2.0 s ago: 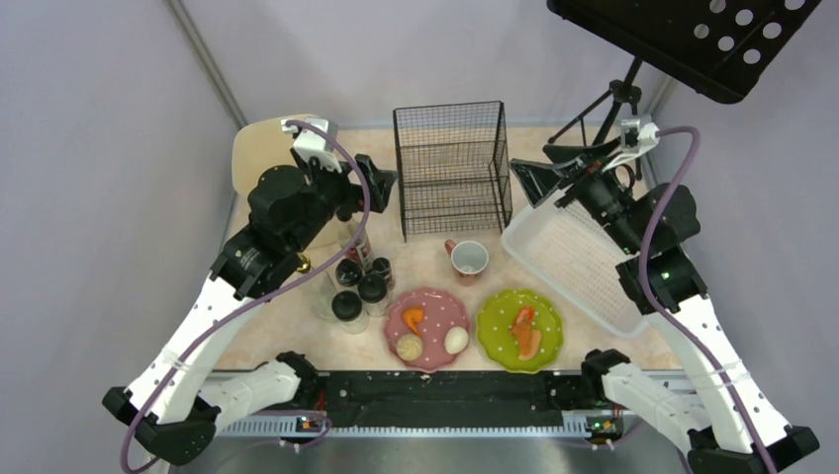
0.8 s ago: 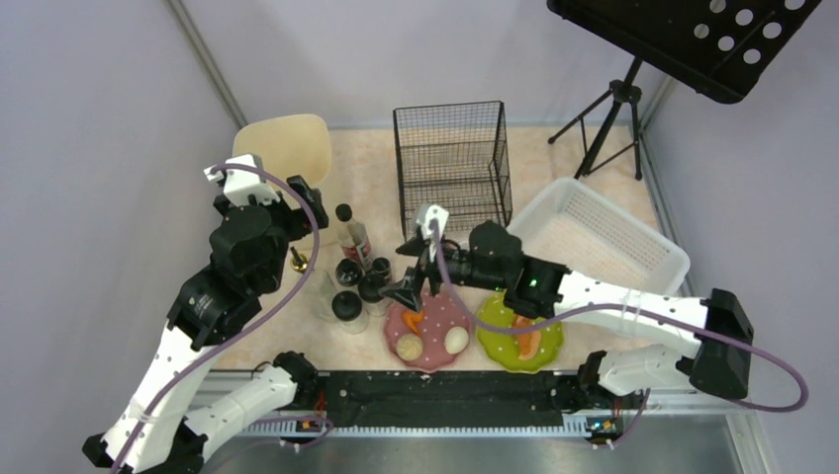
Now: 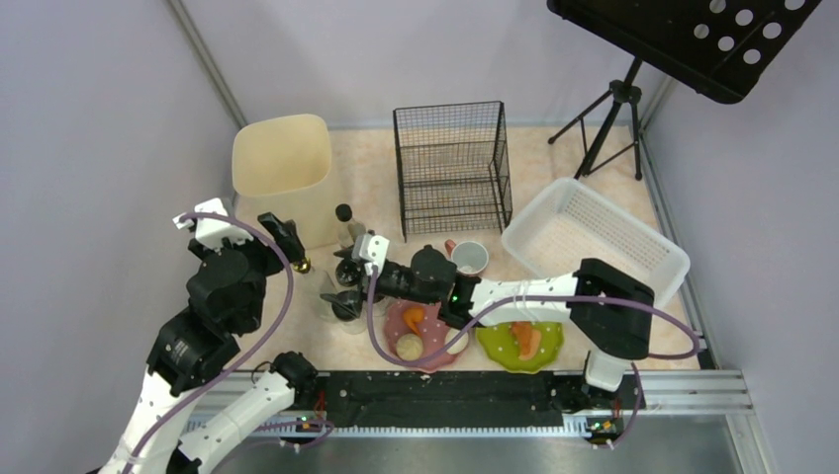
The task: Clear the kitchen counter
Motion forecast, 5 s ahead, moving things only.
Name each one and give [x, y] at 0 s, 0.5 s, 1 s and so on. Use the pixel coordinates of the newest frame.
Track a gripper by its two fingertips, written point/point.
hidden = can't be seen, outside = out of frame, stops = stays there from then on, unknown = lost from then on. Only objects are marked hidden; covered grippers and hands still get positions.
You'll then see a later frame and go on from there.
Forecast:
clear glass bottle with gold spout: [316, 291] [316, 291] [316, 291] [313, 294] [312, 296] [311, 296] [304, 283] [293, 244] [339, 151] [417, 81] [432, 70]
robot's left gripper: [248, 236]/[290, 221] [231, 246]/[274, 228] [229, 248]/[273, 230] [226, 249]/[269, 232] [225, 249]/[269, 232] [209, 257]/[251, 236] [187, 266]/[225, 240] [190, 267]/[227, 241] [200, 262]/[236, 238] [252, 241]/[292, 228] [292, 242]/[330, 238]
robot's right gripper: [321, 295]/[332, 256] [298, 290]/[310, 251] [289, 294]/[299, 261] [286, 284]/[292, 265] [287, 280]/[291, 268] [285, 279]/[290, 267] [275, 265]/[280, 253] [260, 230]/[266, 217] [313, 108]/[325, 96] [406, 13]/[422, 7] [420, 12]/[434, 9]

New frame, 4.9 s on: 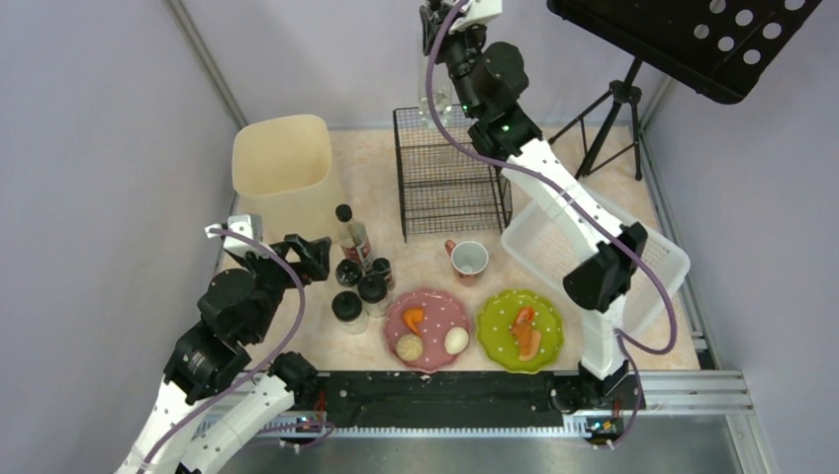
clear glass bottle with gold spout: [434, 68] [423, 84] [419, 92] [412, 102] [412, 119] [412, 132] [414, 138] stops
robot's left gripper: [289, 242]/[327, 237] [308, 247]/[345, 246] [310, 247]/[346, 246] [309, 247]/[345, 247] [309, 247]/[345, 247] [309, 247]/[345, 247] [310, 247]/[346, 247] [310, 247]/[347, 246] [306, 247]/[344, 245] [288, 249]/[326, 243] [261, 259]/[299, 244]
robot's right gripper: [423, 7]/[437, 4] [410, 38]/[422, 35] [407, 58]/[418, 55] [400, 62]/[412, 60] [403, 83]/[414, 82] [406, 98]/[417, 97] [406, 103]/[417, 102] [396, 105]/[427, 102] [413, 114]/[451, 110] [408, 164]/[440, 145] [369, 237]/[384, 204]

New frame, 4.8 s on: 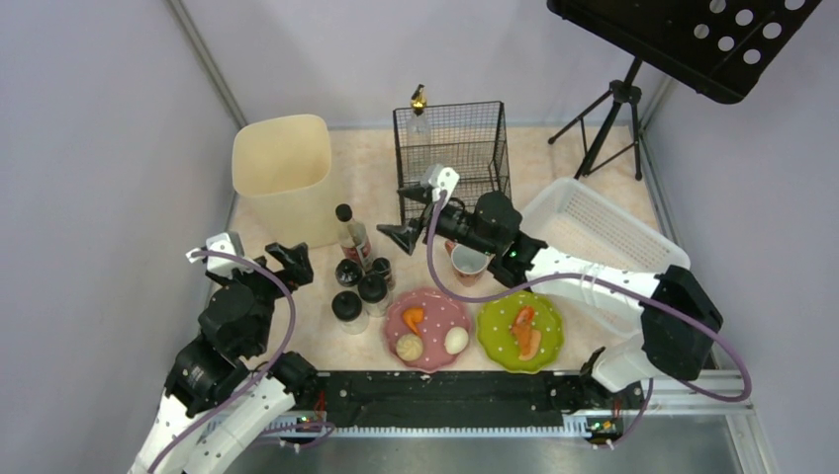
red-labelled bottle with black cap: [354, 240] [354, 240] [354, 240] [354, 240] [354, 240] [353, 240] [359, 219] [366, 198] [382, 172] [434, 124] [445, 98]
robot's right gripper: [378, 224]/[397, 191] [356, 255]/[370, 224] [336, 237]/[351, 207] [329, 232]/[342, 206] [329, 232]/[339, 212] [331, 227]/[336, 216] [327, 224]/[333, 213] [329, 201]/[336, 189] [355, 149]/[366, 137] [437, 65]/[452, 60] [446, 39]/[461, 37]

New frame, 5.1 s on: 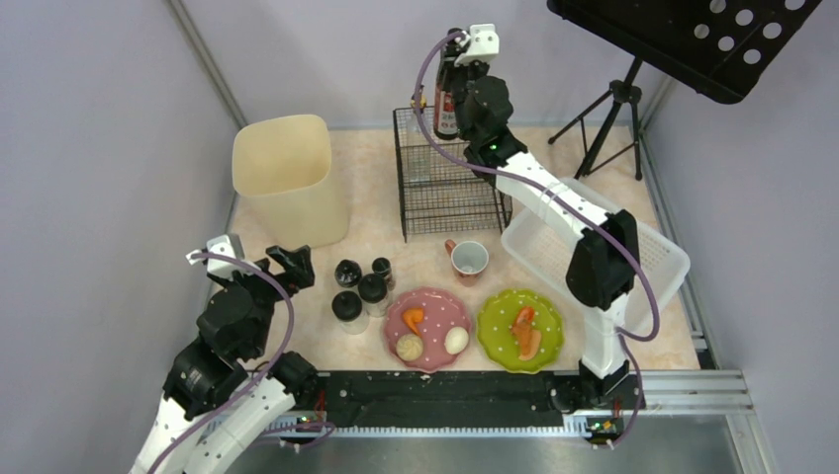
red-labelled bottle with black cap: [448, 90] [452, 90] [451, 121] [451, 137] [448, 141] stops
robot's left gripper: [268, 259]/[305, 246] [269, 257]/[306, 245] [270, 256]/[308, 244] [271, 256]/[309, 244] [272, 256]/[310, 244] [272, 255]/[310, 243] [272, 254]/[310, 242] [274, 254]/[312, 242] [284, 259]/[322, 250] stops
robot's right gripper: [444, 44]/[459, 43] [451, 47]/[465, 46] [450, 83]/[462, 82] [450, 102]/[462, 102] [447, 109]/[458, 109] [431, 108]/[455, 105] [446, 75]/[478, 73] [430, 148]/[460, 131] [439, 217]/[463, 197] [407, 294]/[424, 268] [382, 312]/[399, 285]

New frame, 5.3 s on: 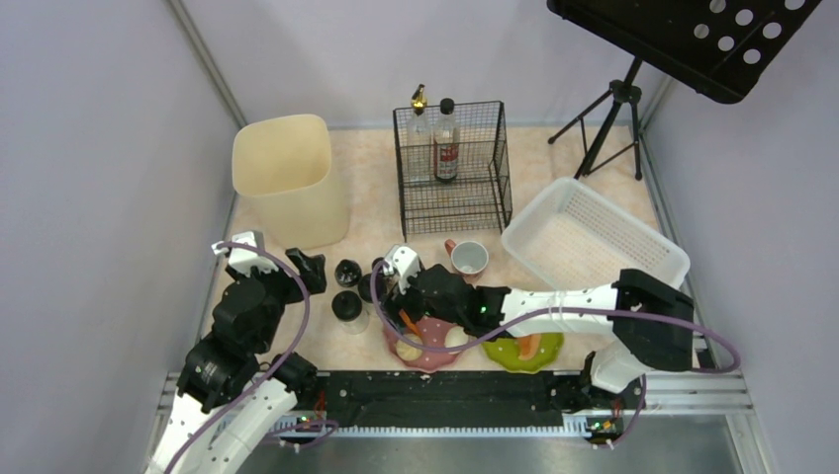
glass jar with flat black lid: [374, 295] [372, 295] [371, 295] [369, 294] [368, 294] [371, 292] [378, 267] [404, 193] [417, 169] [427, 153] [424, 164]
robot's right gripper: [378, 311]/[397, 285] [371, 313]/[390, 287] [357, 302]/[376, 278] [354, 302]/[373, 278] [354, 298]/[369, 278] [359, 298]/[375, 279] [362, 277]/[380, 255] [386, 192]/[412, 174] [416, 148]/[443, 138] [414, 146]/[439, 139] [408, 154]/[432, 148]

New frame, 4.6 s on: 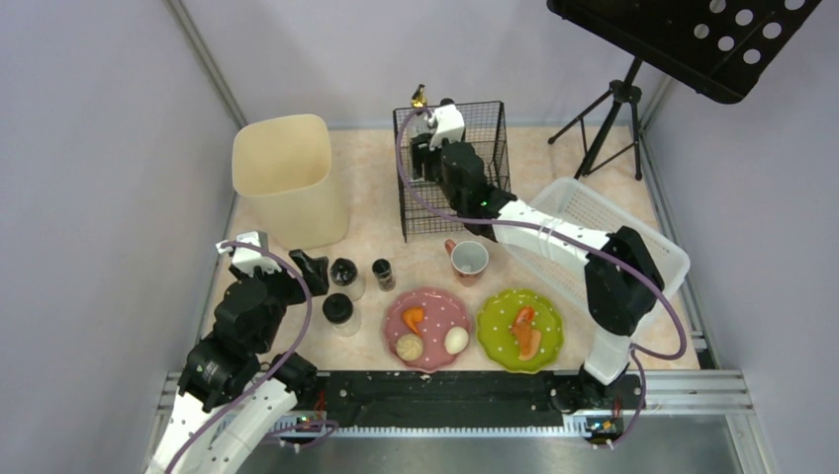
glass jar with flat black lid: [426, 156] [424, 168] [422, 177] [423, 177] [428, 183] stops
robot's right gripper: [413, 149]/[438, 142] [408, 159]/[431, 153] [408, 170]/[430, 165] [407, 170]/[430, 165] [407, 170]/[433, 164] [403, 146]/[435, 139] [374, 230]/[397, 205] [367, 326]/[375, 289] [349, 342]/[356, 304] [330, 335]/[339, 296] [323, 333]/[333, 296]

